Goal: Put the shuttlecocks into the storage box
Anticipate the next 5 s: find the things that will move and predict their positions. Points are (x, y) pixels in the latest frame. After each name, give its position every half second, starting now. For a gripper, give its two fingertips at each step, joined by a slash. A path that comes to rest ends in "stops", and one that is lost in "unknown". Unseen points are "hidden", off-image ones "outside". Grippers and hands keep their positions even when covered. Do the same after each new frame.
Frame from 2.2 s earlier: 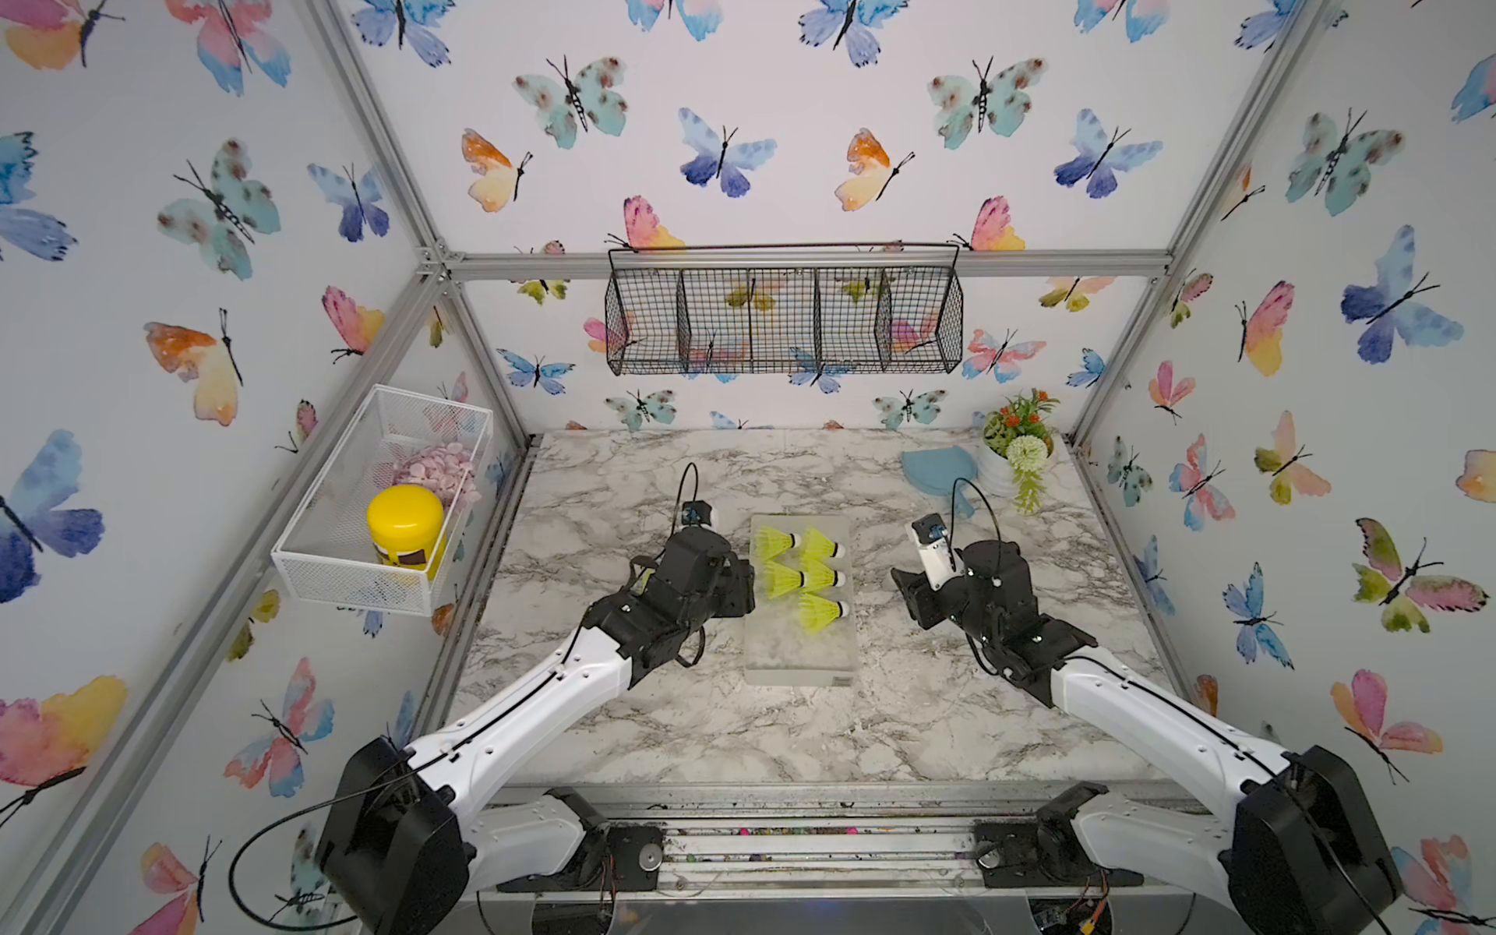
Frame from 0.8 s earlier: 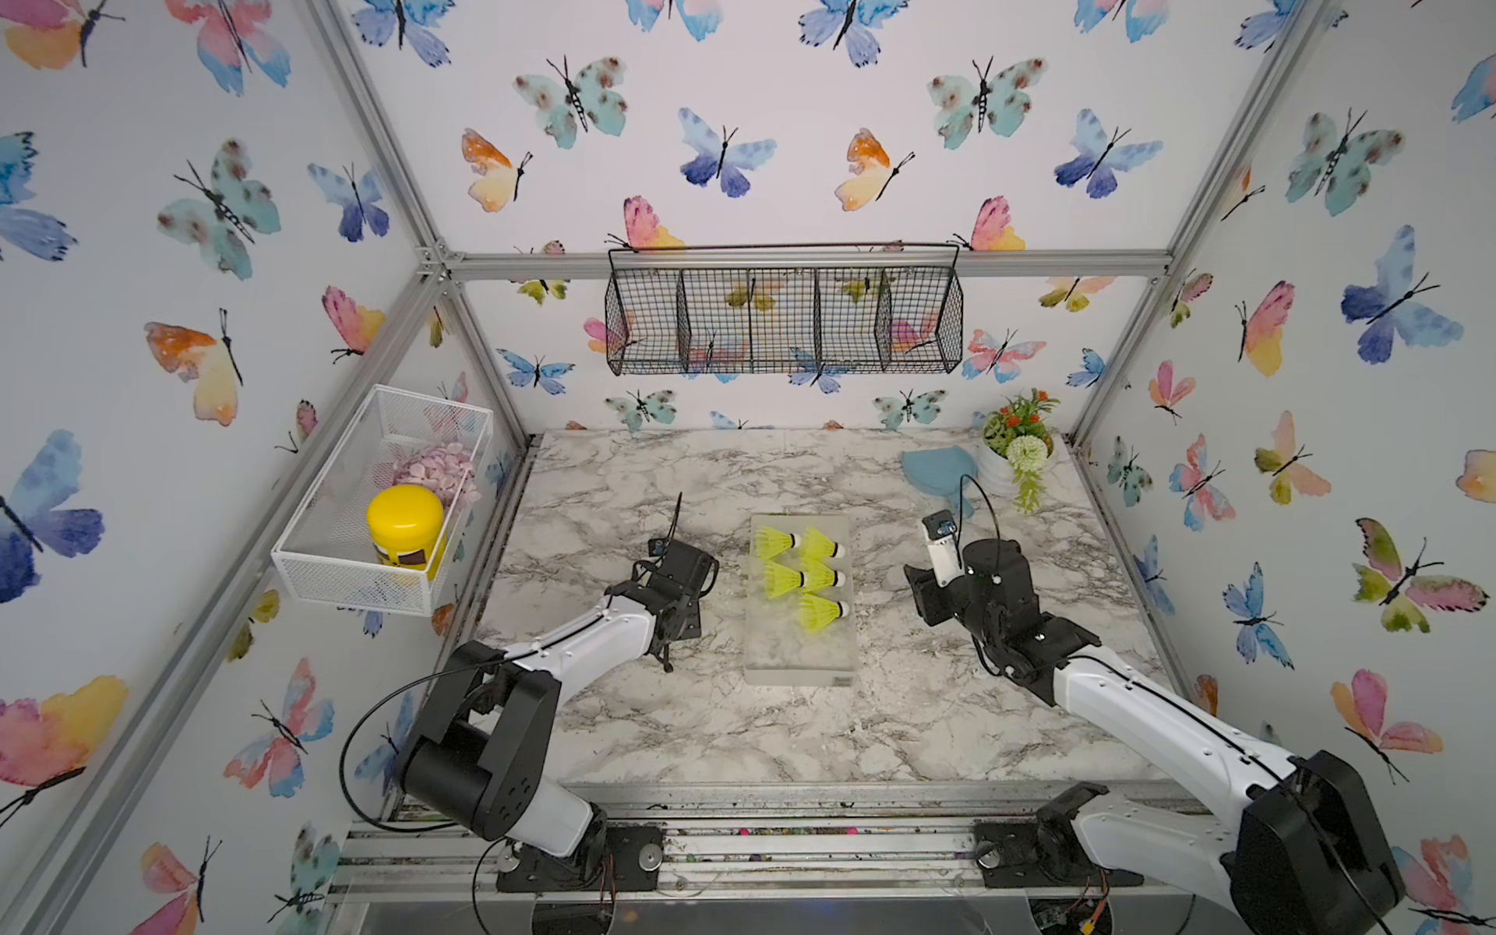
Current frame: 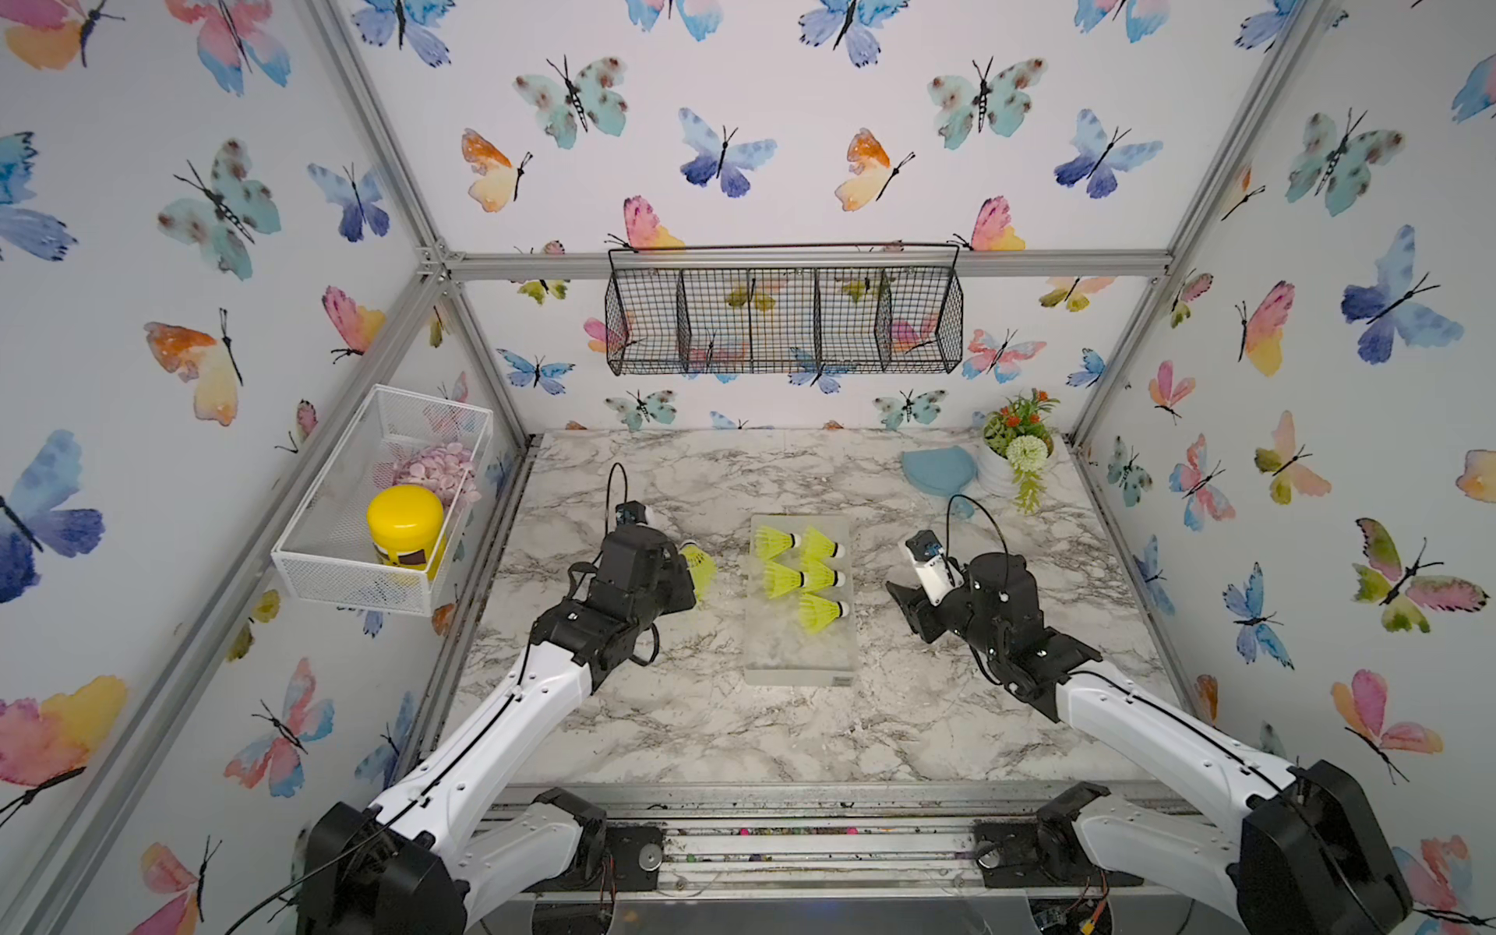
yellow shuttlecock: (692, 573) (799, 573) (844, 587) (845, 585) (843, 580) (834, 565) (839, 571) (839, 573) (797, 580) (780, 609) (786, 612)
left gripper: (694, 591)/(690, 580) (797, 575)/(795, 568) (834, 591)/(832, 584) (833, 589)/(832, 578) (834, 589)/(831, 574) (844, 598)/(829, 580) (852, 596)/(837, 579) (846, 587)/(839, 577) (798, 591)/(796, 580) (784, 618)/(782, 608) (789, 620)/(787, 611)
right gripper: (895, 601)/(886, 582) (856, 594)/(870, 577) (863, 598)/(870, 580) (860, 596)/(866, 581) (856, 592)/(861, 581) (851, 585)/(856, 575) (850, 587)/(856, 577) (846, 591)/(858, 575) (867, 584)/(875, 569) (884, 585)/(879, 566) (887, 586)/(881, 567)

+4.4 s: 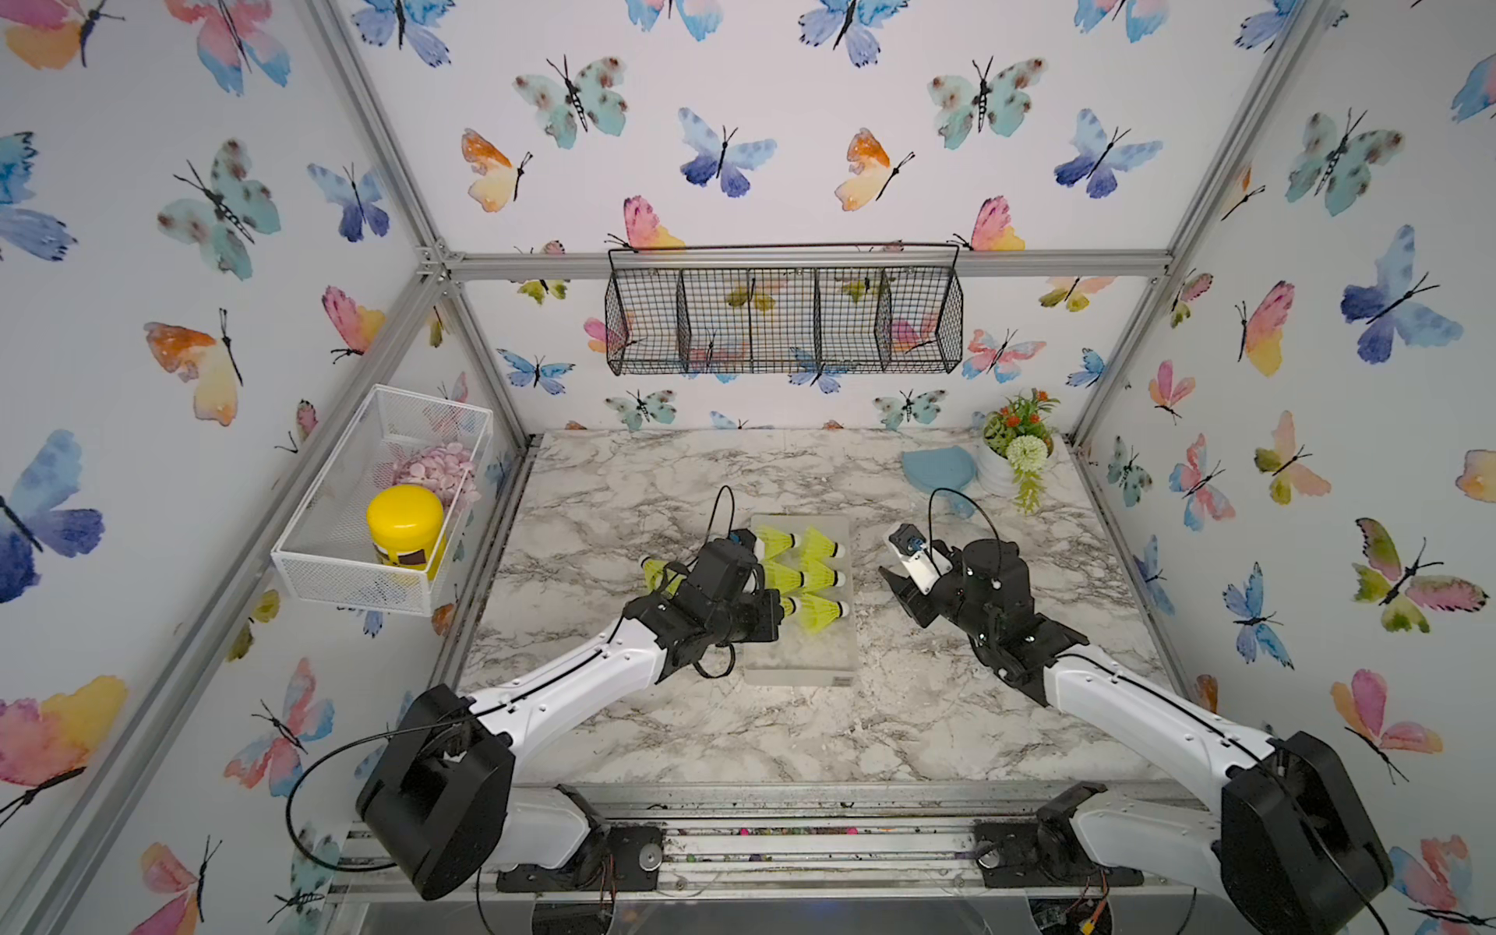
left gripper: (783, 617)/(781, 608) (788, 620)/(786, 610) (792, 622)/(790, 612) (792, 617)/(790, 608) (799, 612)/(797, 603) (795, 615)/(792, 594) (766, 595)/(766, 572) (731, 595)/(719, 583) (711, 608)/(690, 604) (703, 607)/(691, 605) (704, 582)/(699, 574)

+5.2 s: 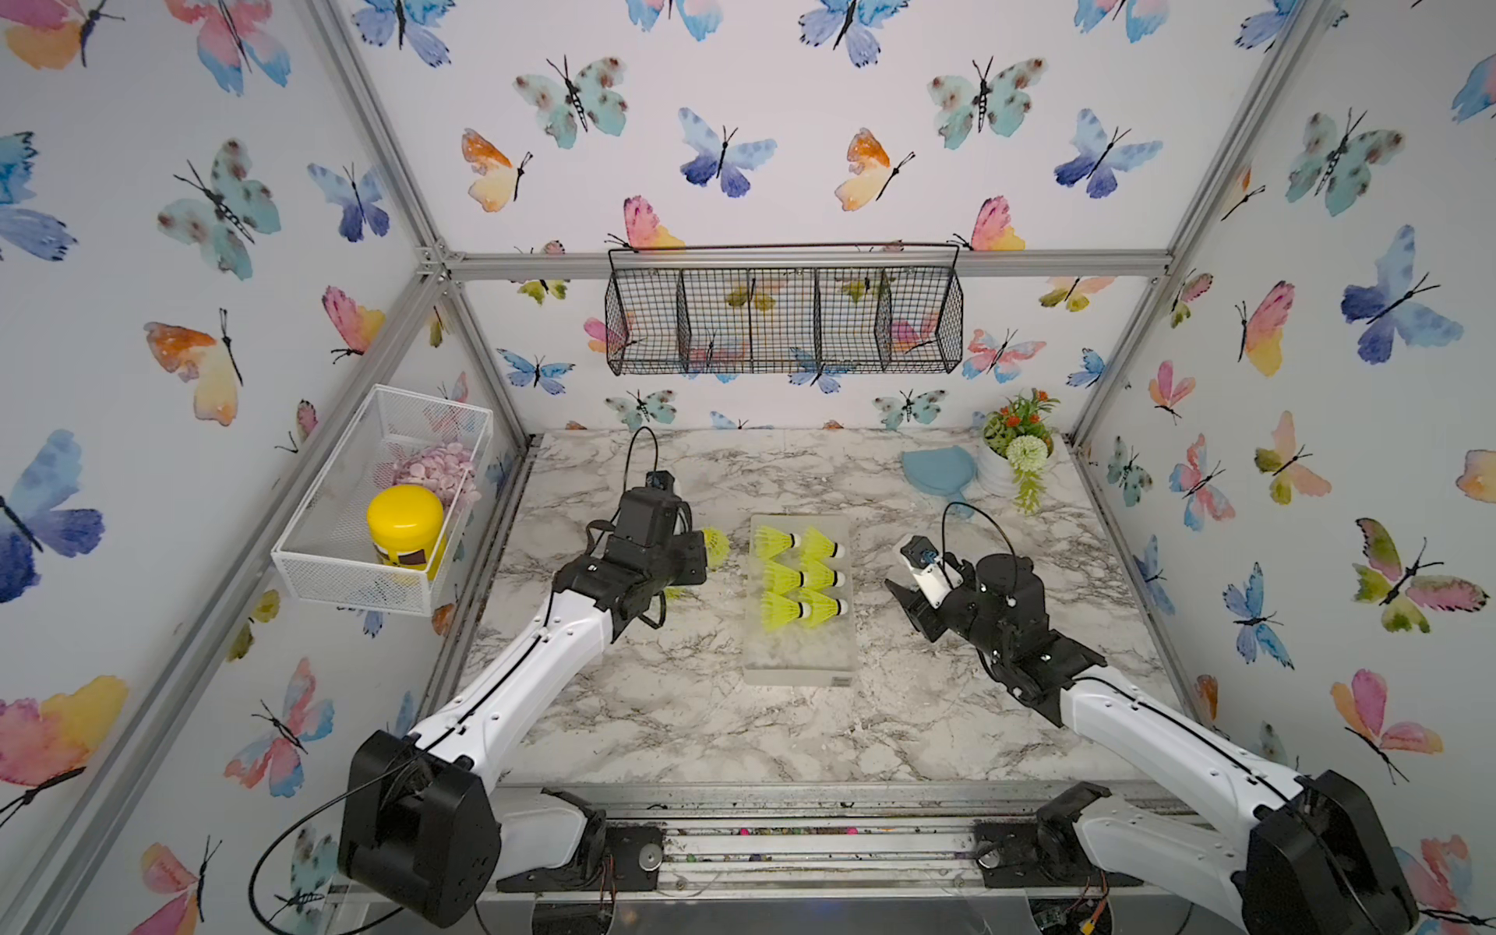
yellow shuttlecock: (708, 547) (764, 560) (819, 573) (847, 577) (845, 572) (844, 566) (849, 568) (849, 568) (839, 574) (819, 580) (810, 610)
left gripper: (706, 568)/(704, 556) (759, 574)/(757, 565) (813, 581)/(811, 573) (839, 582)/(837, 573) (834, 577)/(834, 565) (851, 591)/(834, 573) (858, 598)/(844, 580) (856, 587)/(846, 577) (848, 585)/(840, 575) (826, 586)/(821, 575) (818, 615)/(813, 605)
right gripper: (893, 598)/(886, 580) (881, 597)/(880, 579) (869, 597)/(875, 578) (860, 594)/(870, 577) (855, 591)/(865, 577) (853, 587)/(863, 577) (858, 589)/(865, 577) (856, 594)/(867, 577) (854, 592)/(869, 575) (875, 590)/(876, 573) (888, 587)/(882, 570)

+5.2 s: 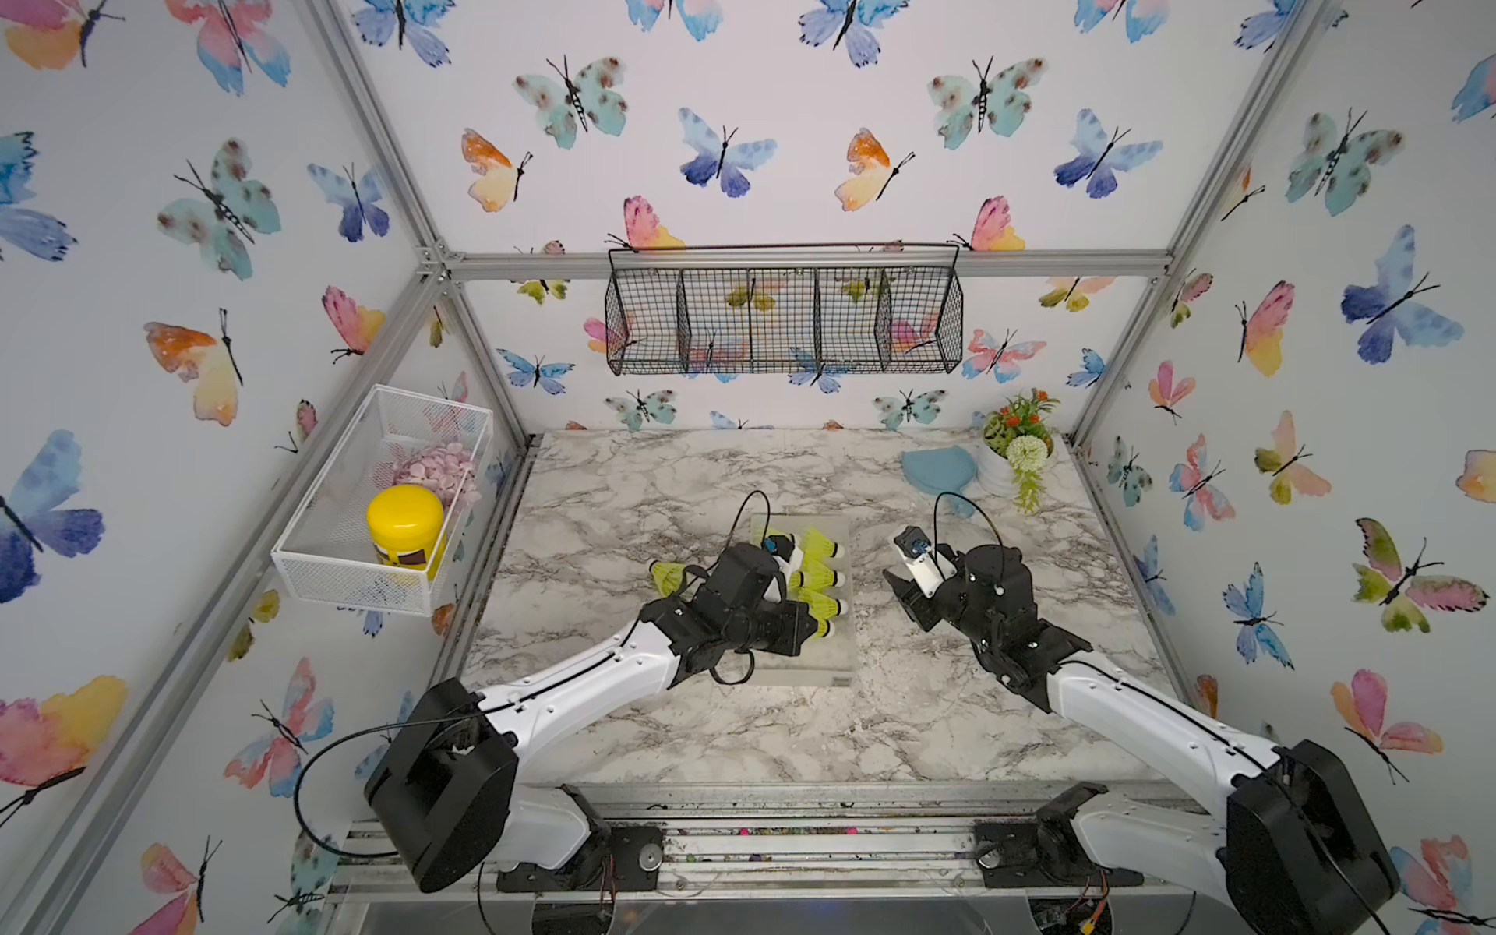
yellow shuttlecock: (809, 624) (818, 647) (823, 652) stops
left gripper: (818, 629)/(813, 619) (827, 650)/(825, 640) (832, 653)/(830, 644) (835, 656)/(833, 647) (838, 659)/(836, 648) (841, 657)/(838, 641) (814, 640)/(812, 618) (751, 621)/(741, 605) (691, 609)/(668, 605) (686, 597)/(670, 595) (684, 591)/(673, 589)

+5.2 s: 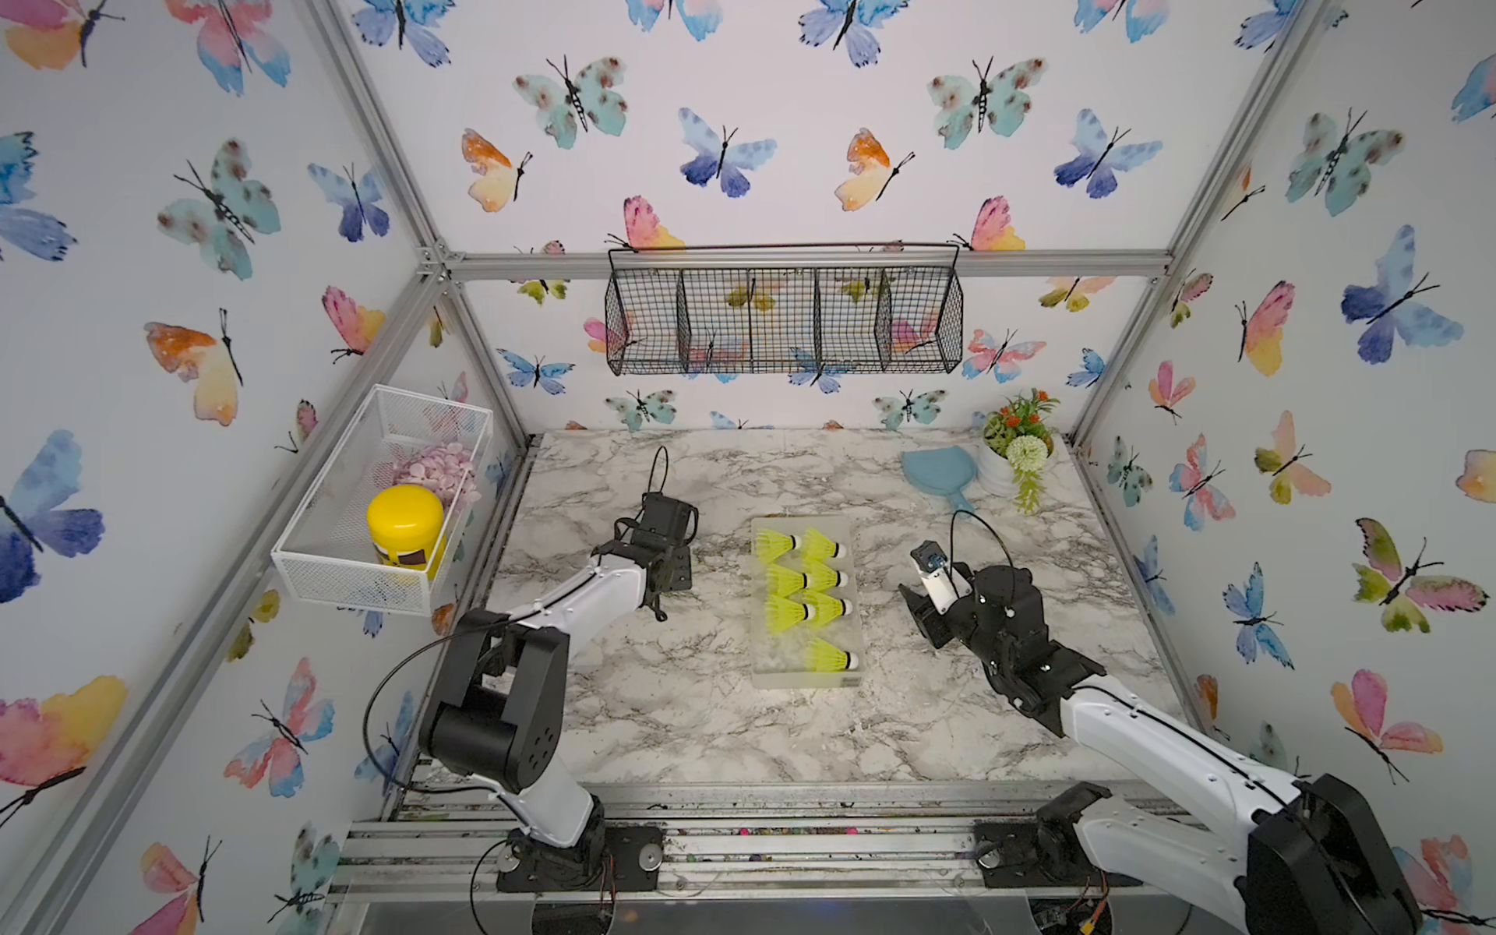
yellow shuttlecock: hidden hidden (822, 571) (844, 581) (846, 584) (846, 572) (848, 568) (842, 575) (815, 596) (789, 617) (785, 633)
left gripper: (682, 589)/(673, 587) (744, 570)/(739, 565) (812, 576)/(810, 569) (837, 588)/(835, 581) (835, 583)/(835, 570) (845, 590)/(833, 574) (858, 597)/(842, 579) (849, 598)/(839, 585) (824, 613)/(816, 600) (798, 627)/(793, 615) (795, 641)/(791, 630)
right gripper: (905, 603)/(898, 584) (877, 596)/(883, 580) (855, 593)/(871, 577) (865, 594)/(872, 579) (865, 594)/(870, 584) (863, 588)/(870, 578) (863, 587)/(870, 577) (864, 588)/(872, 577) (870, 585)/(878, 576) stops

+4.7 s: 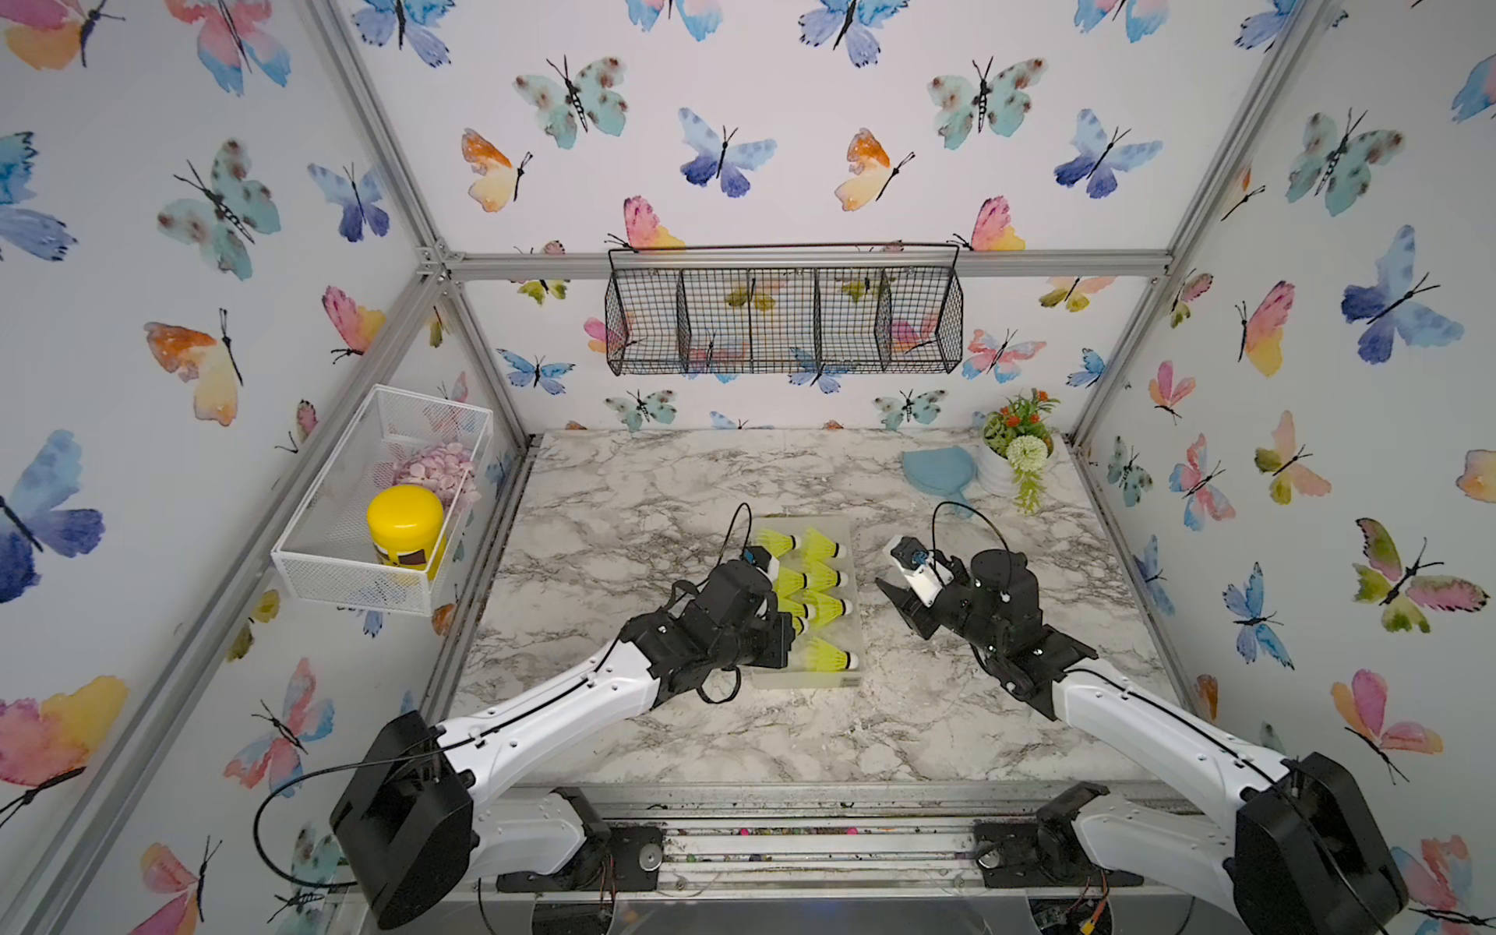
yellow shuttlecock: (783, 624) (786, 640) (790, 656) (789, 657) (792, 657) stops
left gripper: (792, 633)/(788, 622) (797, 648)/(793, 638) (801, 663)/(799, 653) (803, 665)/(801, 656) (806, 666)/(803, 657) (809, 665)/(806, 656) (812, 664)/(809, 654) (811, 665)/(806, 648) (803, 665)/(799, 644) (794, 663)/(792, 641) (792, 659)/(790, 636)

